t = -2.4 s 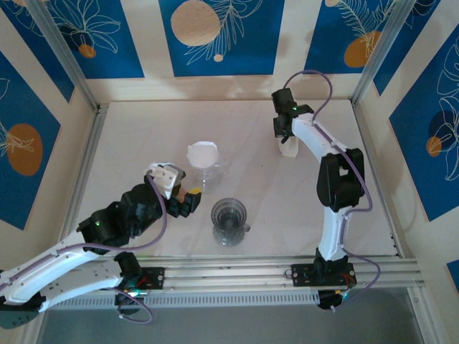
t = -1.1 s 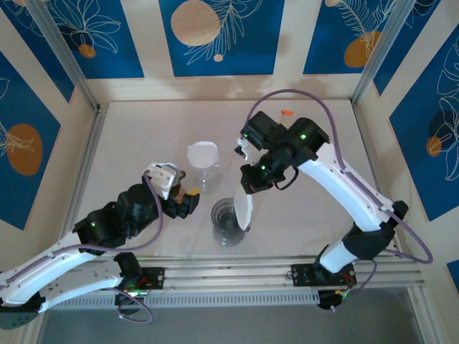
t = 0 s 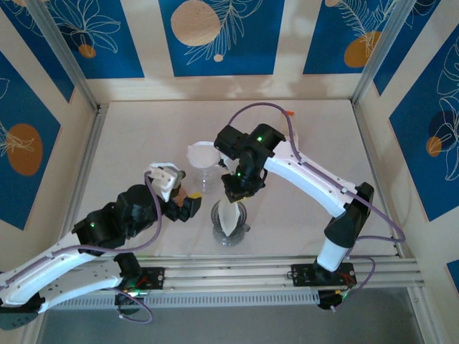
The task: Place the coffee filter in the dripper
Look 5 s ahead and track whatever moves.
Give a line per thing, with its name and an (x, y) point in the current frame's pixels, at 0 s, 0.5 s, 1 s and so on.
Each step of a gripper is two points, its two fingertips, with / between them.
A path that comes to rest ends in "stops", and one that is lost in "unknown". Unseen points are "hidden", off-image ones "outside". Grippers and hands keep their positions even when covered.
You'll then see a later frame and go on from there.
white paper coffee filter: (229, 216) (223, 212) (219, 214) (224, 214) (228, 213) stops
robot's left gripper: (172, 177)/(198, 192) (175, 178)/(200, 193) (175, 179)/(200, 194) (164, 179)/(190, 192) (165, 180)/(192, 193) (173, 180)/(199, 194) (187, 184)/(208, 196) (198, 193)/(214, 203) (205, 204)/(216, 212) stops
robot's right gripper: (234, 201)/(237, 200) (234, 195)/(246, 190) (219, 203)/(234, 194) (215, 204)/(227, 196) (225, 200)/(225, 200) (236, 199)/(236, 199) (232, 199)/(233, 199) (235, 202)/(236, 202) (236, 202)/(237, 202) (240, 204)/(245, 201) (244, 205)/(245, 205)

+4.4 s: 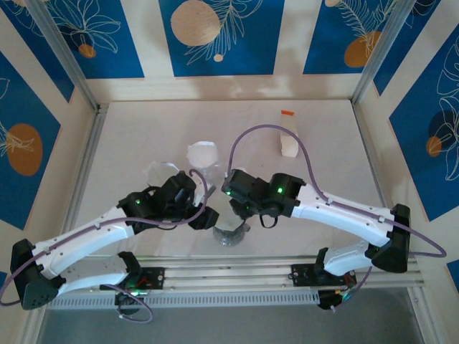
robot's right gripper: (238, 204)/(245, 200) (244, 205)/(245, 205) (244, 206)/(245, 206) (245, 207)/(245, 206) (239, 203)/(249, 197) (228, 210)/(243, 202) (229, 215)/(243, 207) (231, 218)/(244, 211) stops

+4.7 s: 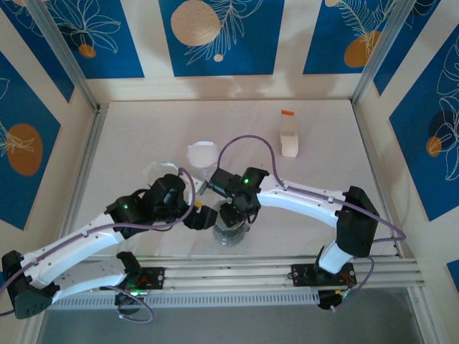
robot's left gripper: (201, 205)/(217, 214) (202, 205)/(217, 213) (202, 206)/(215, 213) (202, 208)/(214, 215) (202, 208)/(215, 215) (200, 207)/(215, 215) (197, 203)/(214, 211) (188, 194)/(207, 203) (183, 198)/(202, 207) (132, 169)/(149, 165) (120, 164)/(125, 160)
robot's right gripper: (231, 220)/(244, 212) (231, 220)/(244, 212) (232, 220)/(244, 212) (230, 214)/(243, 206) (239, 209)/(253, 202) (241, 208)/(255, 201) (240, 201)/(256, 194) (242, 195)/(258, 188) (253, 204)/(268, 198) (249, 202)/(264, 196) (254, 203)/(269, 197)

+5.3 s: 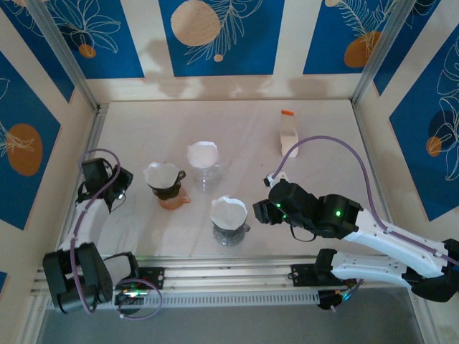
dark olive dripper with filter: (164, 180) (164, 180) (169, 180) (174, 181) (178, 181) stops
orange mug: (173, 197) (173, 197) (177, 198) (181, 198) stops
robot's left gripper: (129, 175)/(129, 175) (145, 180)/(145, 180) (156, 184)/(156, 184) (167, 185)/(167, 185) (164, 186)/(164, 186) (124, 177)/(129, 169) (102, 159)/(123, 143) (123, 165)/(148, 161) (125, 163)/(150, 160) (131, 168)/(156, 166) (131, 166)/(156, 165)
robot's right gripper: (257, 205)/(272, 199) (257, 205)/(272, 199) (258, 204)/(273, 199) (259, 204)/(274, 198) (259, 204)/(274, 198) (257, 201)/(283, 193) (258, 185)/(287, 178) (268, 181)/(298, 176) (272, 181)/(301, 177) (281, 175)/(311, 176) (301, 162)/(329, 169)

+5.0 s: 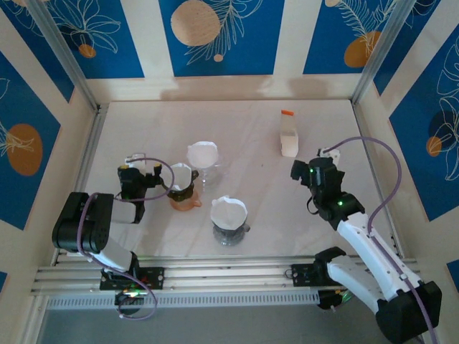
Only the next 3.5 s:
robot's right gripper: (301, 163)/(329, 170) (297, 158)/(324, 163) (302, 161)/(329, 163) (293, 161)/(317, 161) stops

